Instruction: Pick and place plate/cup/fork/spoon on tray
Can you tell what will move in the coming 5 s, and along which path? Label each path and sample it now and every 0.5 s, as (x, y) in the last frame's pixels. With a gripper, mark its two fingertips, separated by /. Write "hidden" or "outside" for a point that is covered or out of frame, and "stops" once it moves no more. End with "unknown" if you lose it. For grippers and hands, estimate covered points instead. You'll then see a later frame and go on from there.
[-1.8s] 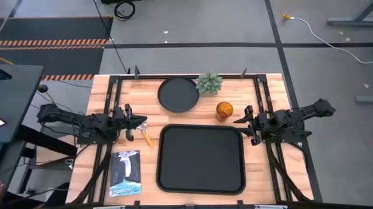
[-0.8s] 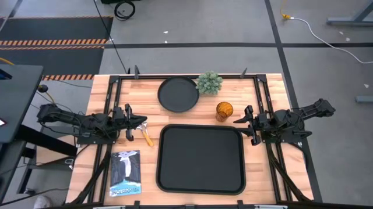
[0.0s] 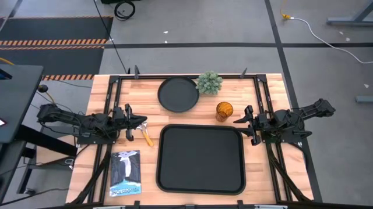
robot's left gripper: (147, 118)/(147, 118) (147, 118)/(147, 118) (142, 114)/(141, 115) (149, 115)/(149, 115) (167, 110)/(167, 110) (180, 96)/(180, 96) (202, 99)/(202, 100) (210, 104)/(210, 105) (218, 108)/(218, 108) (222, 107)/(222, 111) (220, 112)/(219, 116)
robot's right gripper: (235, 128)/(234, 123) (235, 128)/(234, 123) (235, 128)/(234, 123) (235, 128)/(234, 122) (241, 121)/(240, 115) (239, 100)/(241, 96) (243, 92)/(247, 90) (240, 101)/(243, 100) (238, 102)/(242, 100) (236, 102)/(240, 101) (233, 108)/(237, 106)

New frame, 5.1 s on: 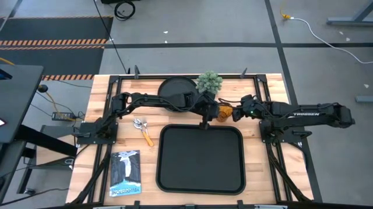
amber plastic cup: (224, 112) (219, 113) (216, 113) (215, 111) (217, 119) (218, 139) (216, 142) (217, 141) (218, 139) stops
robot's left gripper: (218, 113)/(218, 117) (215, 114)/(214, 119) (213, 116)/(211, 121) (211, 117)/(211, 118) (215, 122)/(215, 123) (215, 144)/(215, 145) (214, 145)/(213, 145) (214, 144)/(213, 146) (217, 141)/(215, 145) (218, 140)/(215, 144) (205, 132)/(204, 137)
robot's right gripper: (232, 109)/(236, 107) (227, 112)/(230, 110) (223, 114)/(226, 112) (223, 114)/(226, 111) (228, 107)/(231, 105) stops

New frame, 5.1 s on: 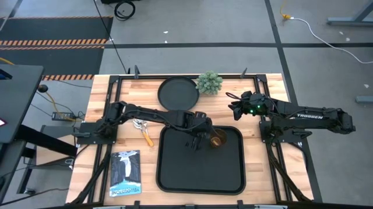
amber plastic cup: (219, 138) (219, 138) (225, 139) (228, 139) (230, 139) stops
robot's left gripper: (204, 132)/(202, 137) (208, 138)/(207, 142) (215, 140)/(214, 145) (219, 139)/(218, 144) (221, 141)/(219, 146) (218, 146)/(216, 151) (224, 150)/(221, 155) (224, 142)/(223, 147) (219, 138)/(218, 143) (209, 130)/(209, 134) (205, 120)/(205, 121)
robot's right gripper: (228, 106)/(231, 103) (228, 105)/(231, 103) (228, 105)/(230, 103) (227, 104)/(230, 102) (227, 104)/(229, 102) (227, 105)/(229, 102) (226, 104)/(229, 102) (226, 104)/(229, 102) (226, 104)/(229, 102) (223, 101)/(226, 98) (218, 99)/(220, 96)

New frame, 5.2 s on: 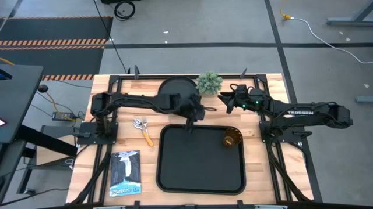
robot's left gripper: (203, 117)/(203, 118) (197, 129)/(196, 130) (188, 135)/(187, 136) (174, 130)/(174, 131) (167, 122)/(167, 123) (159, 113)/(160, 114) (156, 112)/(157, 112) (155, 111)/(157, 112) (155, 111)/(156, 112) (155, 110)/(156, 111) (149, 104)/(150, 105)
robot's right gripper: (218, 96)/(220, 93) (210, 96)/(212, 93) (199, 96)/(202, 93) (198, 99)/(200, 95) (191, 104)/(193, 100) (187, 111)/(190, 107) (190, 111)/(193, 108) (195, 104)/(199, 102) (193, 108)/(196, 105) (187, 112)/(188, 107) (188, 112)/(188, 107)

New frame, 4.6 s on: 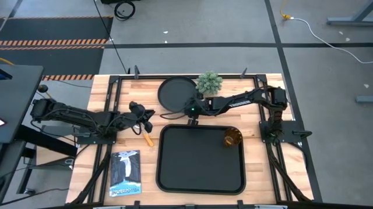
round black plate: (178, 94) (180, 94) (181, 94) (182, 95) (183, 97) (180, 106) (179, 121) (185, 132) (195, 149) (202, 158) (203, 160)
robot's left gripper: (154, 110)/(155, 112) (149, 103)/(149, 104) (149, 104)/(149, 104) (150, 104)/(150, 105) (150, 104)/(150, 105) (150, 105)/(150, 105) (150, 105)/(150, 105) (150, 105)/(150, 105) (150, 105)/(150, 105) (150, 105)/(150, 105) (155, 112)/(155, 112)
robot's right gripper: (187, 112)/(188, 107) (188, 111)/(189, 107) (188, 111)/(189, 106) (189, 112)/(189, 111) (188, 116)/(188, 116) (185, 125)/(185, 125) (186, 142)/(186, 142) (191, 153)/(191, 153) (204, 172)/(204, 172) (209, 183)/(209, 181) (214, 189)/(213, 184)

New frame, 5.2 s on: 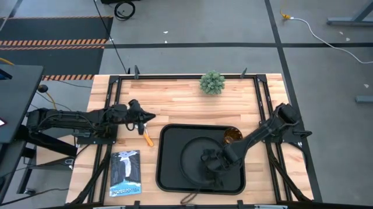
robot's left gripper: (156, 115)/(156, 116) (159, 124)/(159, 124) (163, 131)/(163, 132) (169, 137)/(169, 138) (175, 151)/(175, 152) (180, 153)/(180, 154) (185, 155)/(184, 156) (186, 156)/(186, 156) (175, 144)/(175, 144) (166, 127)/(167, 127) (151, 123)/(152, 123)
robot's right gripper: (207, 178)/(206, 173) (191, 141)/(191, 137) (192, 121)/(193, 117) (197, 112)/(197, 108) (200, 109)/(201, 105) (200, 109)/(201, 105) (200, 109)/(201, 105) (200, 110)/(201, 105) (199, 109)/(200, 104) (196, 105)/(197, 101) (195, 115)/(195, 110)

